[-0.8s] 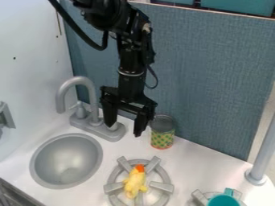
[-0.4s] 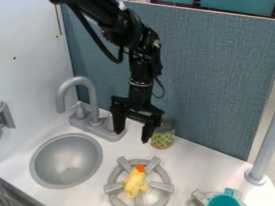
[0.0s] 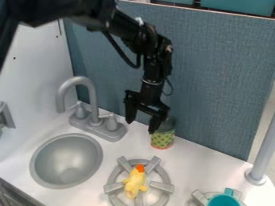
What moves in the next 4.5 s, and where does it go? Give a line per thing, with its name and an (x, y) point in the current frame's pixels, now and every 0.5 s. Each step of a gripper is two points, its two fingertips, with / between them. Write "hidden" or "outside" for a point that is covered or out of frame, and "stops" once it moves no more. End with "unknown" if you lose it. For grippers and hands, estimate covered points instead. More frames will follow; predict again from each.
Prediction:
green and yellow can: (162, 132) (162, 132) (162, 132) (162, 132) (162, 132) (165, 137) (185, 157) (199, 174) stops
black robot gripper: (129, 123)/(151, 133) (124, 120)/(143, 130) (127, 121)/(146, 126) (132, 128)/(151, 131) (135, 130)/(154, 130) (142, 135)/(160, 135) (161, 158)/(181, 159) (176, 172)/(198, 176) (178, 136)/(200, 140) (148, 119)/(170, 128)

